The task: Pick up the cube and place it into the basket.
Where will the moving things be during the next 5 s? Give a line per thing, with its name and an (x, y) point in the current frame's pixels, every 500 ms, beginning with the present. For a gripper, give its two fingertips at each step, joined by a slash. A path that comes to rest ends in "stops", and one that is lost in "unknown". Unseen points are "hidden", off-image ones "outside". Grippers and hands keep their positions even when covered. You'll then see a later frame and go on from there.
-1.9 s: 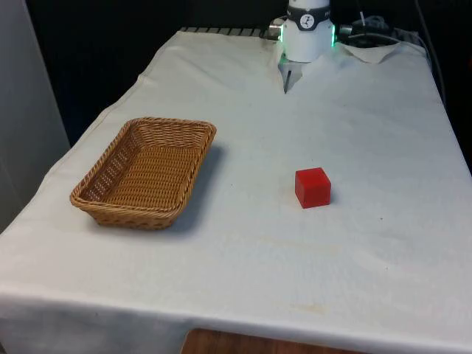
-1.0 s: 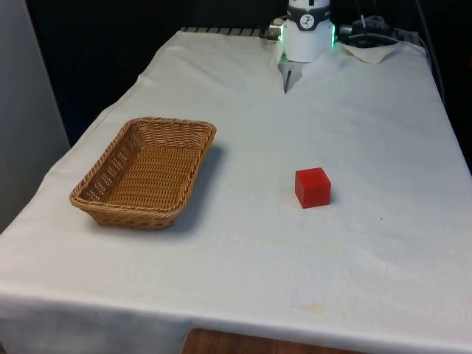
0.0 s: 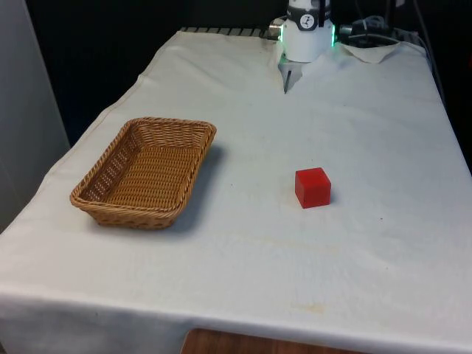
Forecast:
black two-finger gripper: (321, 26)/(389, 27) (324, 35)/(391, 32) (327, 44)/(392, 38) (331, 48)/(394, 42) (333, 53)/(395, 45) (332, 59)/(393, 50) (331, 65)/(391, 56) (327, 75)/(386, 67) (322, 85)/(382, 78) (319, 95)/(377, 89) (319, 104)/(377, 98)

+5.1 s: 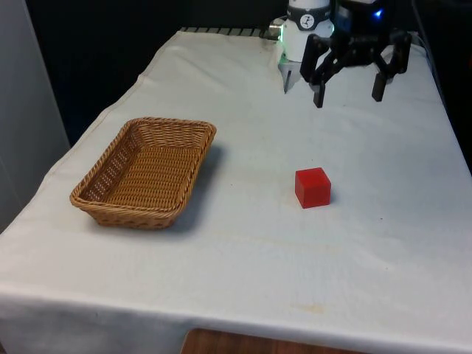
black two-finger gripper: (319, 106)/(377, 100) (318, 116)/(376, 109) (318, 125)/(374, 119) (317, 134)/(373, 128) (313, 141)/(369, 135) (310, 148)/(365, 141) (306, 153)/(360, 147) (302, 159)/(355, 153) (300, 165)/(352, 159) (290, 174)/(341, 168) (285, 178)/(336, 173)

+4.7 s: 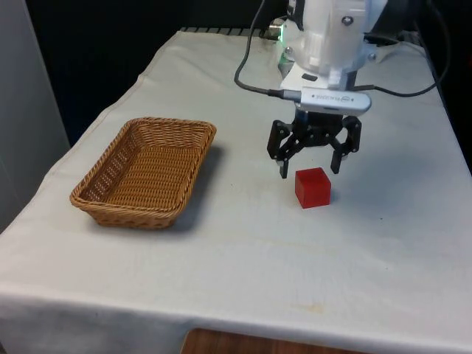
red cube: (313, 187) (313, 187) (313, 187) (313, 187) (313, 187) (313, 187) (313, 187) (315, 175) (318, 157) (323, 140) (320, 129)
black two-finger gripper: (284, 177)/(335, 172) (285, 179)/(336, 174) (287, 182)/(338, 176) (287, 187)/(337, 181) (287, 192)/(336, 186) (289, 195)/(334, 190) (294, 197)/(330, 193) (297, 186)/(330, 181) (300, 168)/(334, 163) (304, 152)/(339, 148) (300, 141)/(336, 138)

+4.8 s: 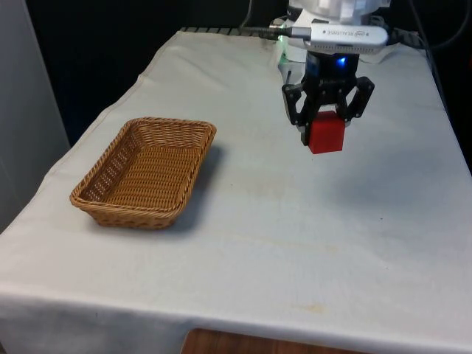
red cube: (325, 132) (314, 126) (303, 120) (288, 118) (273, 108) (258, 105) (239, 105) (220, 105) (201, 106) (181, 107) (167, 111)
black two-finger gripper: (305, 144)/(341, 140) (295, 138)/(331, 135) (284, 132)/(320, 129) (269, 130)/(305, 127) (254, 120)/(290, 118) (239, 117)/(274, 114) (221, 117)/(256, 115) (204, 117)/(237, 115) (186, 118)/(219, 116) (167, 118)/(201, 117) (153, 121)/(186, 121)

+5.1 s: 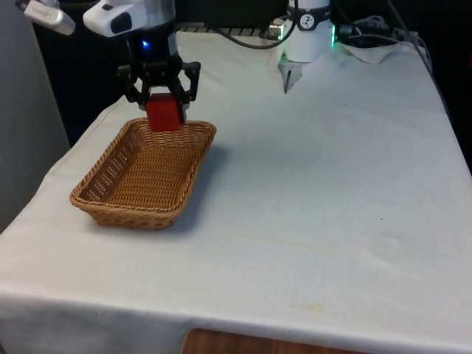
red cube: (164, 112) (162, 117) (159, 122) (156, 128) (157, 136) (156, 145) (156, 155) (156, 159) stops
black two-finger gripper: (150, 122)/(183, 122) (147, 126)/(180, 127) (144, 131)/(177, 132) (142, 136)/(175, 137) (142, 143)/(174, 146) (141, 152)/(173, 156) (141, 160)/(172, 164) (136, 160)/(177, 165) (136, 152)/(184, 157) (143, 137)/(192, 142) (150, 122)/(200, 126)

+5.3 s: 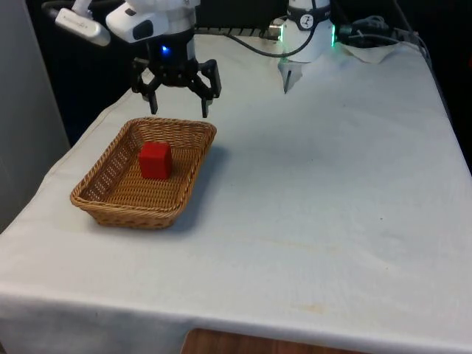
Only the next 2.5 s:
black two-finger gripper: (154, 113)/(205, 117) (179, 103)/(231, 105) (203, 97)/(255, 98) (226, 94)/(279, 92) (241, 90)/(293, 88) (252, 88)/(305, 85)

